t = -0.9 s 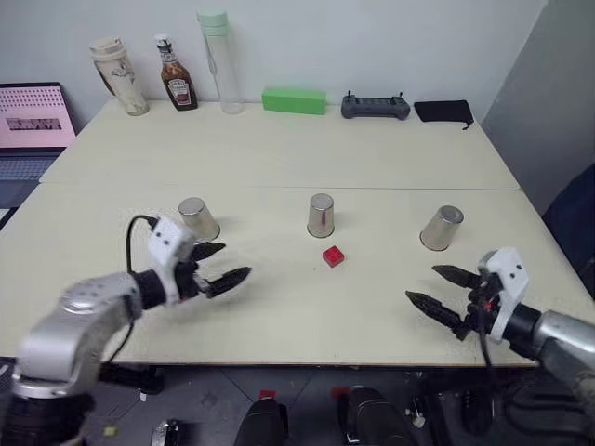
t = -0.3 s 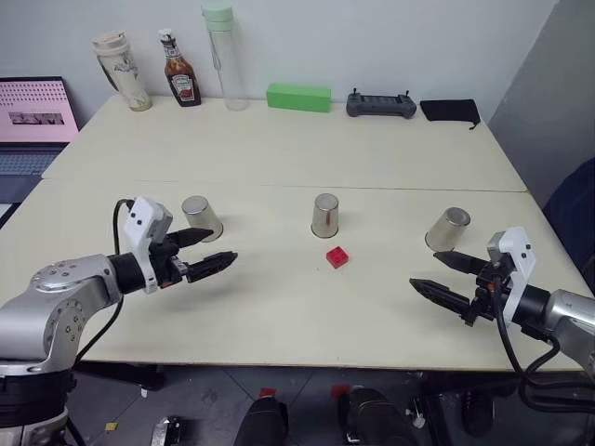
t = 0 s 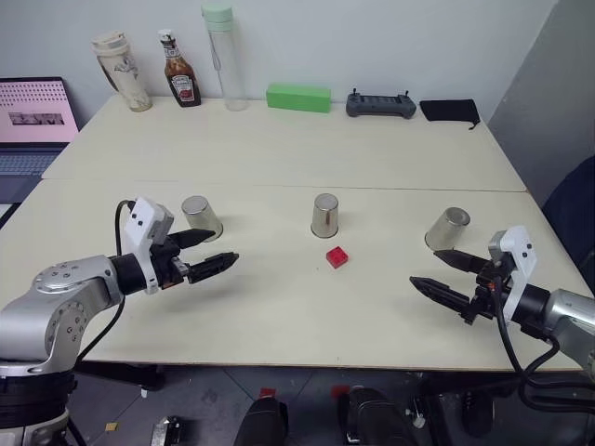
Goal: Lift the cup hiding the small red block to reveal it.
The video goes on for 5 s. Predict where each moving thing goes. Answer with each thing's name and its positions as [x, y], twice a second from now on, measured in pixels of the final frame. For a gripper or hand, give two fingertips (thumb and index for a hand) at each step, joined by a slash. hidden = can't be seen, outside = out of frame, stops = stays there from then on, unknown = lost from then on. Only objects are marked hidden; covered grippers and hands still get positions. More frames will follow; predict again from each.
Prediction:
small red block: [337, 257] [337, 257] [337, 257] hidden hidden hidden hidden hidden hidden hidden [226, 225]
steel cup: [324, 216] [324, 216] [335, 238] [335, 230] [336, 224] [229, 214] [228, 215] [226, 216] [224, 216] [221, 215] [205, 202]
steel cup: [202, 218] [202, 218] [202, 218] [202, 218] [202, 218] [317, 224] [326, 223] [334, 222] stops
left gripper: [216, 232]/[239, 256] [218, 233]/[241, 256] [218, 232]/[242, 256] [218, 232]/[242, 256] [219, 232]/[243, 256] [219, 232]/[242, 256] [202, 230]/[230, 247] [185, 227]/[219, 239] [189, 218]/[225, 225] [198, 212]/[233, 214] [189, 199]/[224, 197]
right gripper: [433, 253]/[409, 278] [433, 253]/[408, 277] [430, 255]/[405, 280] [430, 255]/[406, 279] [430, 255]/[406, 278] [430, 255]/[406, 278] [400, 246]/[378, 275] [369, 238]/[350, 272] [358, 235]/[341, 271] [367, 232]/[346, 266] [367, 230]/[346, 265]
hand on the left: outside outside outside outside [201, 214]/[187, 228] [312, 225]/[304, 230] outside outside outside outside outside
hand on the right: outside [398, 176]/[370, 167] [351, 244]/[315, 248] [349, 240]/[317, 239] [348, 236]/[319, 231] [239, 230]/[216, 216] outside outside outside outside outside

